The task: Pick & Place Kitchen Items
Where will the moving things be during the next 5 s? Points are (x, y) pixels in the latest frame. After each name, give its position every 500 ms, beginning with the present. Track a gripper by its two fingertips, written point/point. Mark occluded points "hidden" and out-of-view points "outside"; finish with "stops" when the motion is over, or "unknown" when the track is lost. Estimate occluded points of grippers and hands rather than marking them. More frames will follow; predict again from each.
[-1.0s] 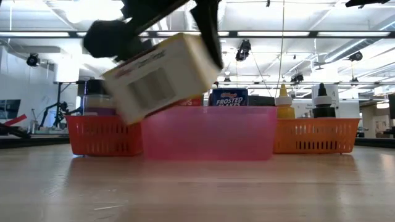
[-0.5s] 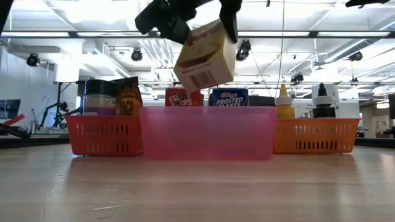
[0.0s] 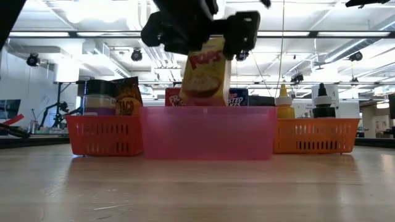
yellow Corn Pops cereal box: (206, 75) (206, 99) (201, 107) (201, 108) stops
robot's left gripper: (196, 53)/(227, 54) (194, 75)/(225, 79) (189, 86)/(220, 89) (187, 87)/(223, 90) (189, 72)/(225, 77) (183, 17)/(219, 21) (150, 4)/(173, 10) (172, 14)/outside (138, 20)/(138, 3) (119, 40)/(113, 20) (97, 45)/(73, 36)

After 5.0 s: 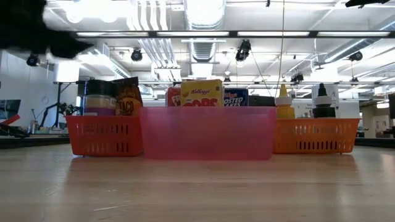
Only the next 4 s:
robot's left gripper: (97, 45)/(73, 36) (96, 69)/(77, 67) (95, 71)/(79, 69) stops
robot's right gripper: outside/(345, 5) outside/(345, 4) outside/(345, 4) outside/(345, 5) outside/(326, 0) (328, 9)/(314, 29) (322, 29)/(307, 45) (324, 43)/(303, 59) unknown

